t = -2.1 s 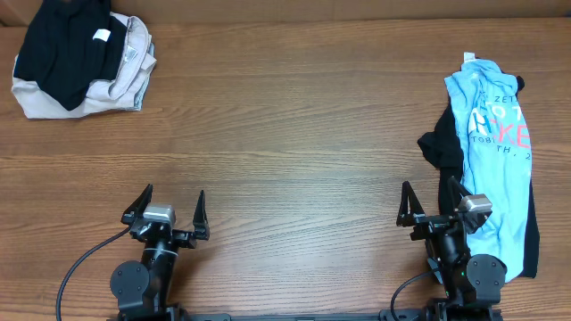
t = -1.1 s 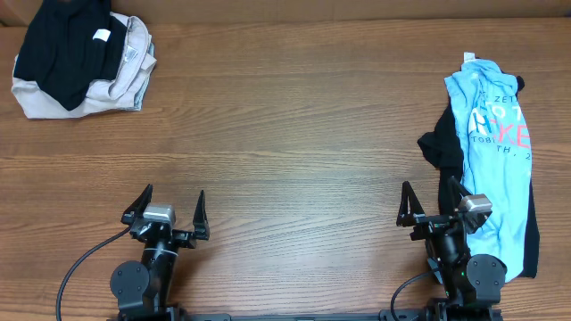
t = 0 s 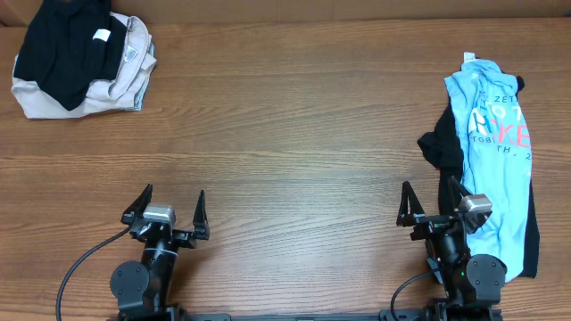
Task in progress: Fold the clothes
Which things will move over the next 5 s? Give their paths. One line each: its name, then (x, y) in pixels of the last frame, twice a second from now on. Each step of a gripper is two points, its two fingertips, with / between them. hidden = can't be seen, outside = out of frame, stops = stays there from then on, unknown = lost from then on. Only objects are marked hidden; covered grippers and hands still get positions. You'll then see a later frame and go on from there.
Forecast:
light blue printed T-shirt: (489, 171) (489, 171) (489, 171) (489, 171) (489, 171) (489, 171) (489, 171) (489, 171) (489, 171) (489, 171) (465, 175)
robot's left gripper: (153, 186)/(201, 192) (152, 185)/(201, 191) (129, 174)/(188, 181) (118, 113)/(184, 134) (149, 98)/(205, 130) (146, 72)/(198, 97) (154, 90)/(200, 106) (163, 97)/(204, 108) (170, 103)/(208, 109) (170, 102)/(208, 109) (162, 95)/(202, 102)
robot's right gripper: (406, 182)/(449, 178) (407, 181)/(451, 177) (430, 176)/(484, 166) (456, 158)/(525, 146) (440, 160)/(502, 149) (444, 109)/(502, 113) (423, 97)/(473, 103) (438, 89)/(478, 97) (469, 119)/(495, 129) (466, 133)/(478, 138) (474, 135)/(474, 135)

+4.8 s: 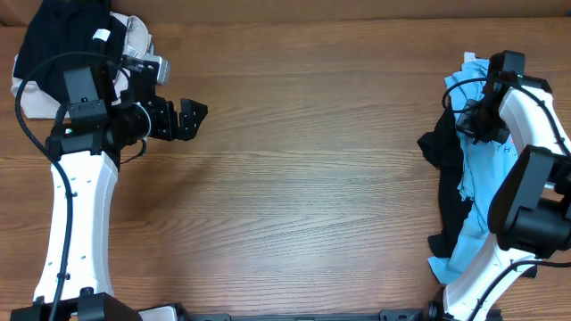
light blue printed T-shirt: (489, 171) (438, 179) (387, 186) (357, 191) stops
black garment with small white logo: (483, 178) (483, 166) (483, 154) (484, 147) (484, 147) (484, 147) (488, 152) (499, 165) (510, 178) (514, 184) (514, 184)
robot's left gripper: (166, 102)/(205, 108) (158, 85)/(199, 91) (137, 87)/(179, 88) (122, 92)/(163, 90) (151, 96)/(191, 99) (185, 103)/(223, 108) (212, 106)/(248, 120) (255, 125)/(286, 148) (267, 143)/(285, 156) (267, 154)/(274, 160) (256, 151)/(258, 152)
robot's right gripper: (475, 135)/(476, 135) (470, 97)/(470, 97) (321, 115)/(324, 115) (282, 142)/(316, 131) (459, 82)/(494, 103) (446, 124)/(475, 142) (446, 131)/(473, 151) (503, 148)/(520, 180) (516, 144)/(531, 175) (563, 106)/outside (511, 96)/(535, 124)

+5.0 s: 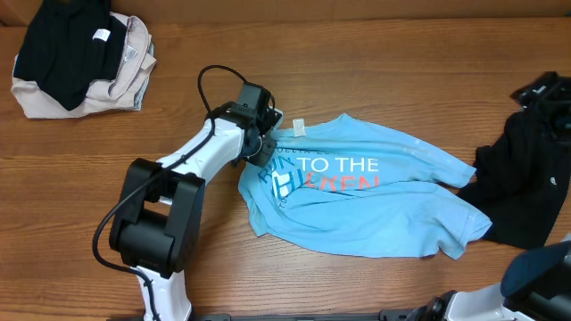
light blue printed T-shirt: (356, 189) (309, 174) (280, 168) (280, 168) (280, 168) (280, 168) (280, 168) (283, 168) (289, 159) stops
robot's left gripper: (256, 151)/(258, 152) (184, 145)/(188, 145) (156, 144)/(181, 140) (143, 91)/(171, 85) (151, 132)/(179, 128) (161, 196)/(182, 182) (171, 198)/(184, 189) (182, 182)/(182, 182) (168, 88)/(168, 88) (187, 85)/(188, 84) (186, 88)/(187, 88)
robot's right gripper: (511, 96)/(535, 124) (470, 98)/(501, 123) (429, 116)/(465, 138) (411, 125)/(448, 141) (407, 176)/(447, 193) (398, 186)/(433, 203) (397, 183)/(431, 199) (399, 187)/(430, 202) (398, 185)/(429, 200) (368, 210)/(395, 220) (332, 249)/(357, 250)

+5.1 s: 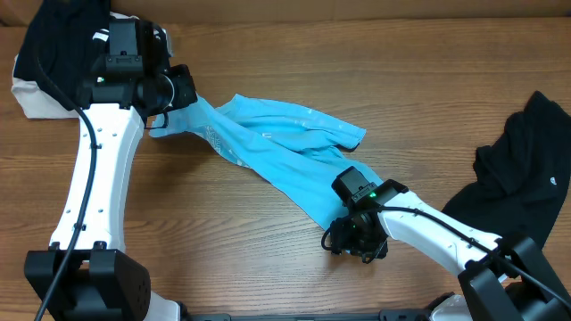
light blue printed T-shirt: (290, 158) (290, 158) (290, 158) (294, 156) (301, 152) (303, 156) (309, 160) (314, 163) stops
robot's left gripper: (185, 90)/(185, 90) (183, 92)/(184, 92) (181, 94)/(181, 94) (181, 98)/(181, 98) (176, 105)/(177, 105) (168, 130)/(168, 130) (146, 111)/(155, 110) (211, 152)/(226, 154) (255, 197)/(271, 208) (245, 202)/(260, 213) (247, 205)/(253, 209)
robot's right gripper: (335, 252)/(361, 253) (338, 246)/(361, 248) (356, 233)/(363, 235) (364, 232)/(365, 232) (420, 151)/(421, 151) (445, 173)/(445, 173) (483, 174)/(483, 174) (468, 161)/(468, 161) stops

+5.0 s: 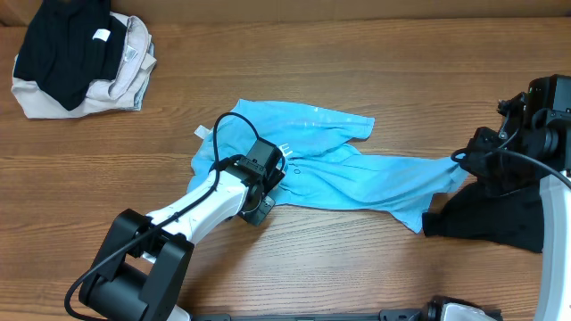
light blue printed T-shirt: (314, 163) (314, 163) (325, 160) (357, 125) (272, 190) (289, 156) (305, 123) (295, 134) (285, 144) stops
robot's left gripper: (247, 205)/(253, 209) (254, 190)/(254, 191) (219, 123)/(219, 123) (124, 38)/(124, 38) outside (117, 21)/(117, 21) (191, 1)/(191, 1) (201, 61)/(201, 61) (195, 94)/(198, 95) (184, 96)/(212, 102) (182, 80)/(203, 80)
robot's right gripper: (466, 162)/(466, 162) (466, 162)/(466, 163) (469, 158)/(469, 158) (548, 123)/(548, 123) outside (539, 79)/(539, 79) (463, 48)/(463, 48) (439, 88)/(440, 88) (433, 114)/(435, 115) (421, 118)/(444, 125) (417, 116)/(449, 127)

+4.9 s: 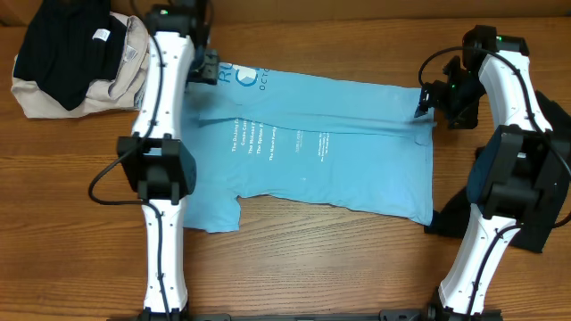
robot's left gripper: (185, 78)/(208, 79) (187, 98)/(206, 97) (200, 104)/(201, 104) (179, 106)/(189, 105) (154, 90)/(193, 84) (96, 31)/(157, 22) (124, 151)/(176, 132) (161, 233)/(189, 204) (170, 238)/(187, 216) (179, 219)/(179, 219) (185, 195)/(185, 194)
robot's right gripper: (417, 116)/(449, 127) (417, 117)/(449, 127) (417, 117)/(449, 128) (417, 117)/(449, 128) (420, 111)/(452, 122) (466, 102)/(512, 119) (418, 157)/(461, 172) (386, 183)/(424, 197) (387, 181)/(421, 194) (389, 182)/(419, 193) (389, 194)/(412, 205)

